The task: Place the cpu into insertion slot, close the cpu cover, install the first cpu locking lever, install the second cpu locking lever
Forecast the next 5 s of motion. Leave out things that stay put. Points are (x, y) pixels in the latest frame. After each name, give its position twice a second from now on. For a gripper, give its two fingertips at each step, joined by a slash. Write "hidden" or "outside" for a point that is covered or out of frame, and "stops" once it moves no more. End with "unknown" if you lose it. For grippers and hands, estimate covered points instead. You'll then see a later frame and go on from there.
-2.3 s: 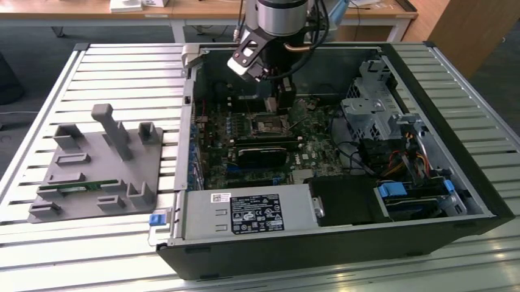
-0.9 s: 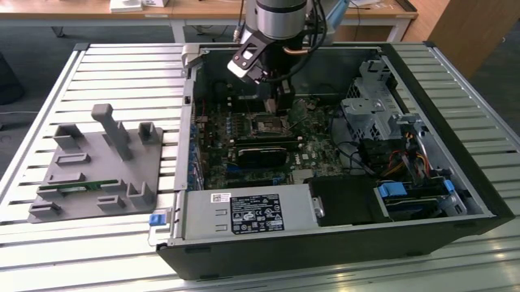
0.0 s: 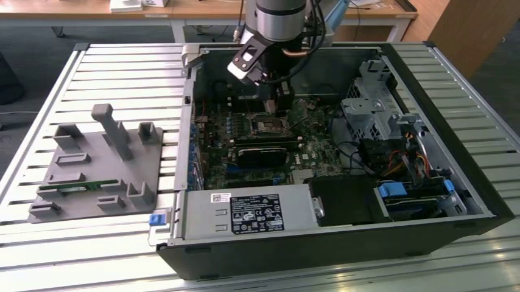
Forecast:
square silver CPU: (275, 107) (274, 107) (274, 107) (273, 107) (273, 107) (273, 108) (272, 110) (271, 111) (271, 113) (270, 115) (270, 117)
gripper: (279, 121)/(275, 106) (279, 121)/(275, 107) (278, 121)/(274, 107) (278, 121)/(274, 107) (278, 121)/(274, 107) (277, 122)/(273, 108) (277, 124)/(273, 109) (275, 125)/(271, 110) (274, 126)/(271, 112) (273, 129)/(270, 114) (272, 130)/(269, 116)

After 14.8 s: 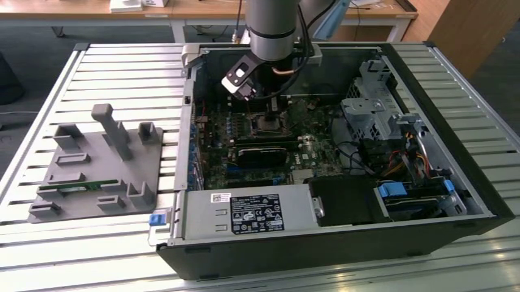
gripper: (269, 126)/(269, 124) (269, 124)/(269, 124) (269, 124)/(269, 124) (269, 123)/(269, 123) (269, 122)/(269, 122) (269, 120)/(269, 120) (269, 116)/(269, 116) (270, 112)/(270, 112) stops

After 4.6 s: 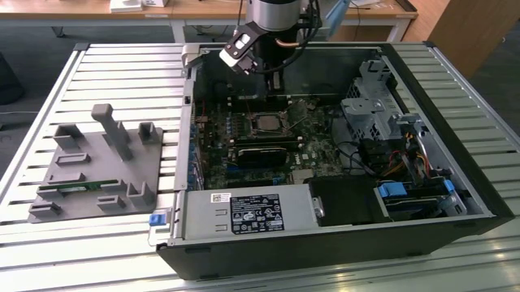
gripper: (270, 107)/(270, 107) (271, 111)/(271, 110) (273, 111)/(273, 111) (281, 111)/(281, 111) (281, 108)/(281, 108) (283, 107)/(283, 107) (288, 107)/(288, 107) (290, 108)/(290, 107) (293, 108)/(293, 108) (296, 108)/(296, 108) (297, 109)/(297, 108)

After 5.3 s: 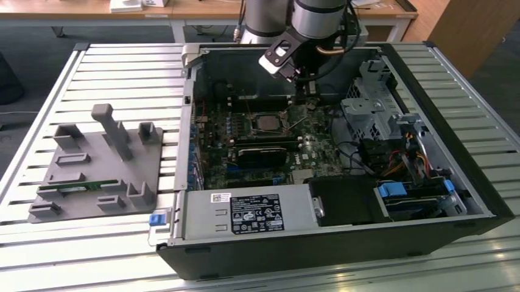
gripper: (298, 109)/(298, 109) (300, 109)/(300, 109) (302, 109)/(302, 109) (304, 109)/(304, 109) (307, 109)/(307, 109) (309, 109)/(309, 108) (311, 109)/(311, 108) (313, 109)/(313, 109) (313, 111)/(312, 111) (312, 113)/(312, 112) (308, 113)/(308, 113)

